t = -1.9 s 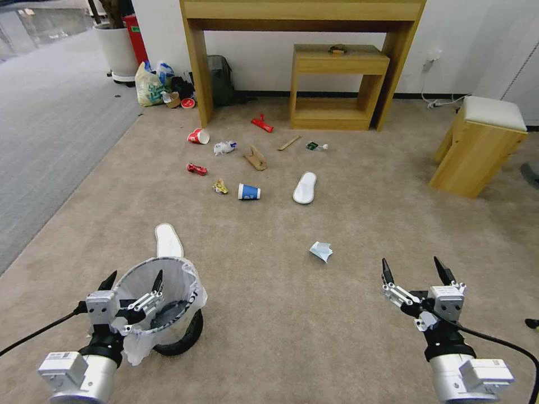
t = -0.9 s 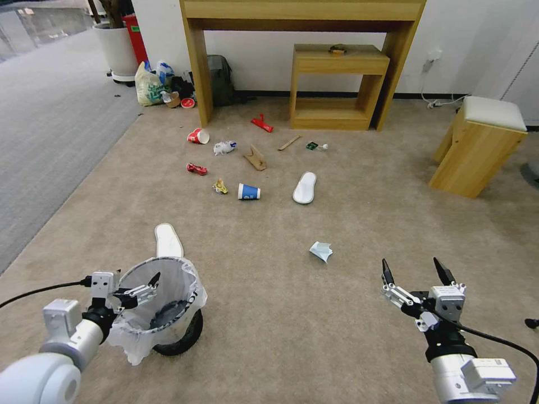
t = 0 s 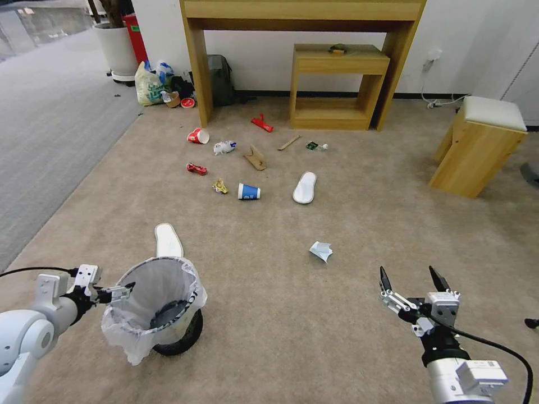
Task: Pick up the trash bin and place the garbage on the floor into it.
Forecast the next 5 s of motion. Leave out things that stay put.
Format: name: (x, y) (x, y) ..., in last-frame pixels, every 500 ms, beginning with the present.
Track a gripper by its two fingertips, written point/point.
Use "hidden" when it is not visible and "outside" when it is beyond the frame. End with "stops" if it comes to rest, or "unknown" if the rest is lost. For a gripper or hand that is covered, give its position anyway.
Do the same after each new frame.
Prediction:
trash bin with plastic liner: (157, 308) (157, 308) (157, 308) (157, 308) (159, 311) (159, 312) (162, 306) (167, 298) (170, 300) (170, 308) (174, 309)
robot's left gripper: (99, 284)/(134, 288) (101, 295)/(135, 298) (106, 298)/(139, 301) (118, 300)/(136, 302) (130, 301)/(131, 301) (130, 301)/(131, 301) (130, 291)/(130, 291) (131, 291)/(131, 291) (131, 305)/(131, 305) (132, 310)/(133, 310) (137, 309)/(137, 309)
robot's right gripper: (430, 269)/(381, 270) (429, 272)/(381, 270) (430, 273)/(381, 271) (430, 272)/(381, 270) (431, 272)/(382, 270) (433, 271)/(384, 269) (435, 270)/(386, 267) (437, 265)/(387, 262) stops

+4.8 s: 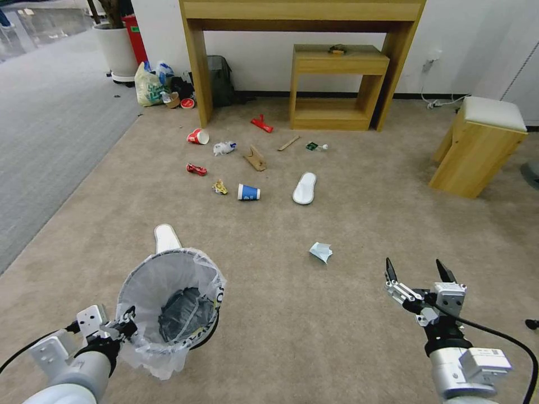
trash bin with plastic liner: (172, 309) (177, 308) (181, 308) (183, 307) (184, 307) stops
light blue face mask: (321, 252) (323, 265) (326, 281) (329, 300) (331, 310) (331, 310) (331, 310) (331, 310) (331, 310) (330, 310) (331, 303)
white slipper: (168, 246) (163, 259) (157, 275) (151, 292) (148, 301) stops
robot's left gripper: (134, 310)/(135, 310) (139, 308)/(139, 308) (145, 307)/(145, 307) (147, 306)/(147, 306) (147, 305)/(147, 305) (153, 303)/(153, 303) (151, 307)/(151, 307) stops
robot's right gripper: (438, 262)/(388, 260) (437, 263)/(387, 261) (435, 265)/(386, 263) (433, 266)/(384, 265) (420, 272)/(377, 275) (390, 292)/(360, 304) (362, 298)/(340, 315) (341, 298)/(321, 314) (340, 306)/(327, 315) (336, 310)/(334, 311) (338, 307)/(338, 307)

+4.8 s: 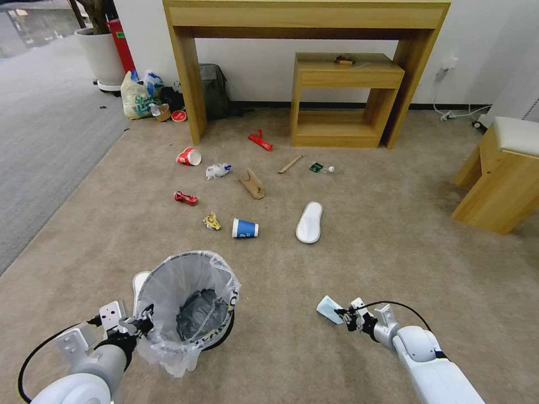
light blue face mask: (330, 310) (334, 294) (318, 258) (289, 226) (233, 228) (195, 268) (194, 294) (198, 307) (202, 320) (205, 328) (206, 330)
robot's right gripper: (337, 311)/(337, 311) (342, 285)/(342, 285) (338, 253)/(338, 253) (300, 215)/(300, 215) (228, 215)/(228, 215) (197, 257)/(197, 257) (200, 265)/(194, 275) (209, 256)/(191, 284) (228, 230)/(203, 258) (312, 219)/(283, 238) (361, 243)/(325, 257)

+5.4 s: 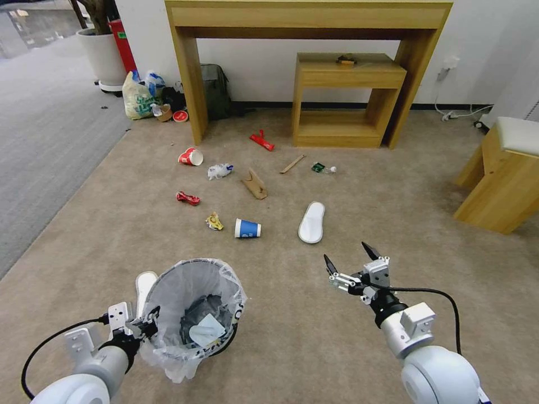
light blue face mask: (207, 331) (205, 331) (205, 331) (204, 332) (203, 332) (203, 332) (203, 333) (201, 334) (200, 334) stops
white slipper: (152, 301) (175, 301) (197, 301) (216, 301) (232, 301) (250, 301) (263, 301) stops
robot's left gripper: (159, 310)/(159, 310) (158, 310)/(158, 310) (157, 310)/(157, 310) (156, 311)/(156, 310) (154, 311)/(154, 311) (154, 311)/(155, 311) (153, 312)/(153, 312) (153, 313)/(153, 313) (151, 314)/(151, 314) stops
robot's right gripper: (363, 244)/(325, 257) (358, 245)/(321, 259) (353, 247)/(317, 261) (351, 249)/(315, 264) (350, 252)/(313, 268) (349, 254)/(313, 269) (348, 260)/(313, 275) (342, 265)/(313, 278) (312, 270)/(290, 285) (295, 282)/(275, 296) (291, 283)/(271, 296)

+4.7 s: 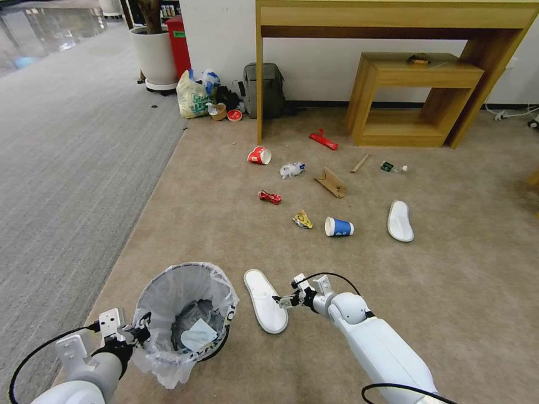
robot's right gripper: (295, 284)/(275, 298) (289, 284)/(269, 297) (286, 287)/(267, 301) (282, 292)/(266, 302) (276, 297)/(271, 300) (274, 299)/(274, 299) (283, 282)/(282, 282) (284, 286)/(281, 287) (283, 285)/(271, 296) (281, 286)/(263, 301) (274, 290)/(256, 305)

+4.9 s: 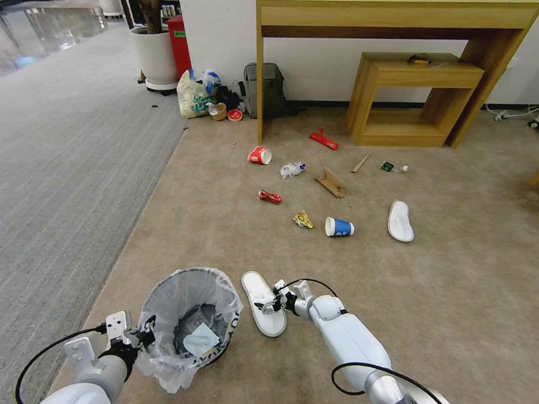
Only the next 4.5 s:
trash bin with plastic liner: (189, 327) (189, 327) (189, 327) (189, 327) (189, 326) (191, 324) (191, 322) (193, 319) (197, 320) (204, 324)
light blue face mask: (201, 340) (201, 340) (201, 340) (201, 340) (201, 339) (203, 337) (202, 336) (201, 333) (205, 333) (211, 335)
white slipper: (264, 304) (264, 305) (260, 308) (258, 310) (259, 307) (270, 285) (270, 239) (227, 208) (190, 228) (173, 271)
robot's left gripper: (154, 319)/(155, 319) (155, 319)/(155, 319) (155, 319)/(155, 319) (155, 319)/(156, 319) (155, 318)/(155, 318) (157, 315)/(157, 315) (158, 313)/(158, 313) (158, 309)/(158, 309) (170, 308)/(170, 308) (172, 308)/(172, 308)
robot's right gripper: (275, 289)/(257, 304) (273, 291)/(255, 306) (267, 295)/(258, 302) (262, 299)/(262, 299) (264, 294)/(264, 294) (278, 273)/(278, 273) (279, 227)/(279, 227) (231, 171)/(231, 171) (187, 227)/(187, 227) (186, 252)/(181, 260)

